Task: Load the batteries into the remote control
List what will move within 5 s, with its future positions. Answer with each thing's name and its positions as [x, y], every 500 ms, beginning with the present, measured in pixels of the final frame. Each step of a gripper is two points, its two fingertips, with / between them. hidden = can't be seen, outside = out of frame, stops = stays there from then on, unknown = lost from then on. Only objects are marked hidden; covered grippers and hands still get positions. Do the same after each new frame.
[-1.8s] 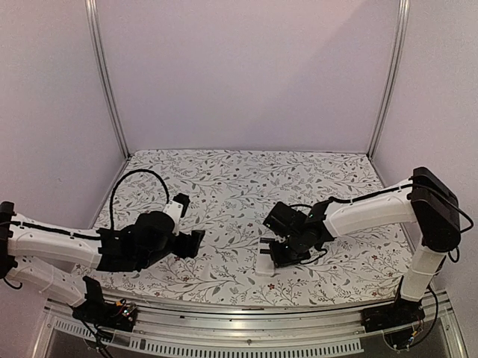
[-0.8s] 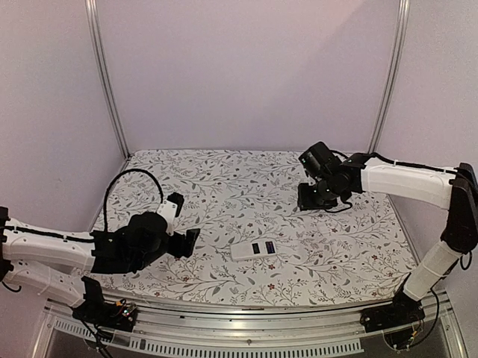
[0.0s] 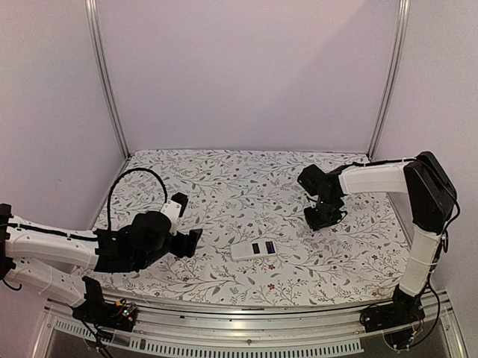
white battery cover: [305, 232] [305, 232] [294, 215] [270, 192] [272, 195] stops
robot's left gripper: [177, 220]/[202, 232] [176, 220]/[202, 232] [179, 214]/[203, 228] [216, 195]/[226, 235] [249, 170]/[245, 203] [263, 182]/[257, 207] [269, 189]/[266, 202] [267, 201]/[267, 201] [271, 194]/[271, 194] [265, 202]/[265, 202] [264, 203]/[264, 203]
robot's right gripper: [315, 227]/[323, 225] [319, 228]/[319, 228] [306, 222]/[306, 222] [269, 191]/[269, 191] [277, 200]/[277, 200] [277, 200]/[277, 200] [277, 200]/[277, 200] [275, 201]/[275, 201] [281, 200]/[277, 181] [278, 191]/[277, 172] [271, 194]/[269, 185]

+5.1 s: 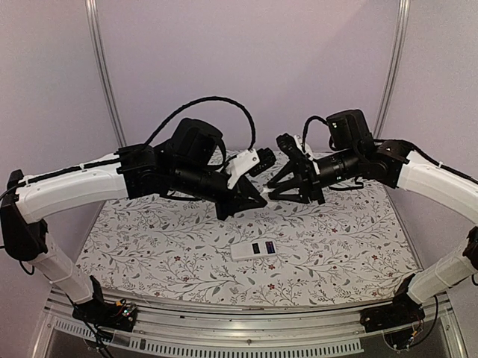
white battery cover: [269, 197] [266, 198] [265, 189] [266, 174] [265, 169] [265, 165] [266, 167] [260, 171] [258, 174] [258, 176] [264, 183]
robot's left gripper: [264, 203]/[264, 203] [263, 205]/[263, 206] [255, 187]/[264, 209] [235, 175]/[245, 197] [258, 160]/[261, 180] [262, 163]/[263, 166] [264, 154]/[264, 154] [254, 167]/[254, 167] [254, 171]/[254, 171] [254, 175]/[254, 175] [249, 175]/[259, 180]
robot's right gripper: [270, 196]/[268, 186] [268, 198]/[268, 197] [266, 192]/[266, 191] [269, 171]/[269, 171] [269, 166]/[269, 166] [269, 165]/[269, 165] [279, 174]/[278, 151] [272, 191]/[271, 147] [261, 196]/[253, 161] [256, 186]/[251, 166] [256, 188]/[252, 168]

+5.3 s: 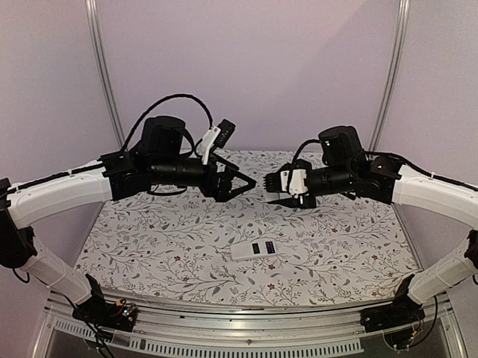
white remote control: [253, 250] [253, 250] [254, 251] [252, 255] [242, 263] [236, 269] stops
white battery cover: [274, 195] [305, 199] [308, 202] [306, 211] [294, 231] [279, 249] [262, 260] [256, 263] stops
robot's left gripper: [237, 170]/[254, 184] [230, 231]/[240, 256] [245, 241]/[248, 268] [249, 250]/[250, 264] [230, 263]/[232, 284] [228, 242]/[236, 266] [203, 240]/[219, 259] [192, 227]/[212, 243] [191, 225]/[211, 241] stops
robot's right gripper: [270, 200]/[268, 180] [302, 209]/[304, 194] [306, 214]/[309, 200] [307, 214]/[309, 200] [297, 234]/[299, 220] [278, 258]/[278, 243] [258, 269]/[257, 254] [256, 270]/[254, 256] [257, 272]/[256, 259] [257, 271]/[256, 258] [259, 275]/[259, 262]

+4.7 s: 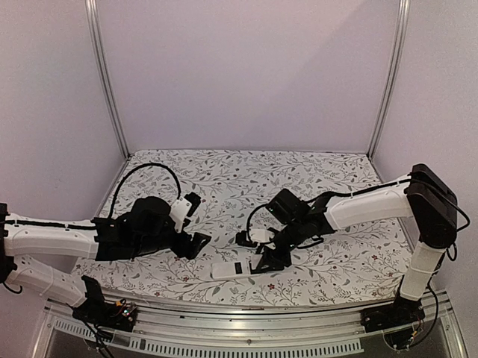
robot's left gripper: [189, 223]/[210, 239] [189, 223]/[210, 239] [189, 222]/[210, 239] [190, 223]/[210, 239] [190, 229]/[210, 246] [190, 229]/[210, 246] [190, 229]/[209, 246] [191, 229]/[210, 246] [194, 232]/[213, 251] [222, 252]/[233, 281] [227, 264]/[234, 293]
robot's right gripper: [257, 271]/[257, 258] [258, 274]/[258, 260] [258, 274]/[258, 260] [260, 274]/[258, 260] [260, 269]/[256, 256] [260, 271]/[256, 258] [259, 271]/[254, 257] [258, 272]/[252, 255] [256, 271]/[245, 245] [276, 199]/[291, 180] [279, 211]/[291, 213]

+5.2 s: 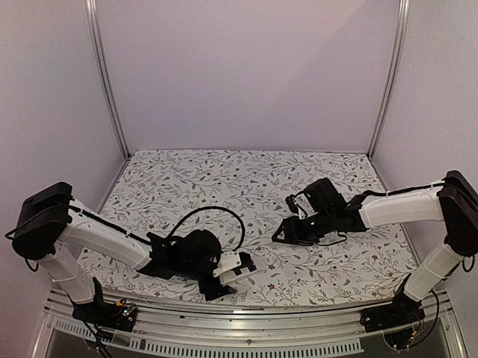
robot's left gripper: [228, 264]/[234, 292] [234, 265]/[239, 289] [235, 266]/[240, 287] stops
robot's right gripper: [273, 239]/[285, 241] [263, 261]/[274, 263] [264, 261]/[274, 263] [264, 264]/[272, 265] [262, 266]/[269, 268] [259, 268]/[266, 268] [256, 268]/[263, 268] [257, 267]/[267, 266] [253, 268]/[261, 268] [253, 267]/[260, 266] [251, 264]/[261, 264]

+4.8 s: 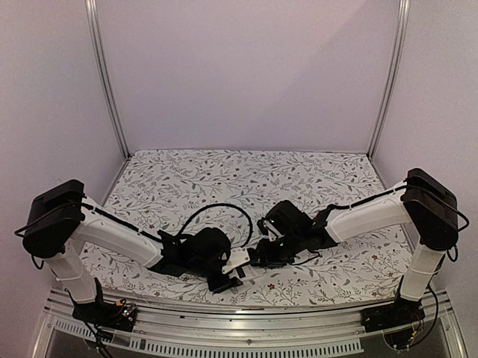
robot's left gripper: [236, 267]/[241, 285] [235, 267]/[241, 287] [230, 266]/[236, 292] [211, 266]/[224, 288] [207, 268]/[221, 288] [208, 267]/[222, 287] [208, 267]/[222, 287] [209, 268]/[222, 288] [202, 264]/[217, 284] [201, 273]/[213, 288] [202, 274]/[214, 290]
robot's right gripper: [251, 264]/[259, 264] [248, 260]/[266, 259] [260, 243]/[267, 220] [266, 272]/[256, 246] [263, 276]/[253, 255] [262, 276]/[254, 259] [261, 274]/[255, 261] [261, 273]/[255, 259] [260, 265]/[254, 252] [261, 269]/[253, 256] [261, 271]/[253, 258]

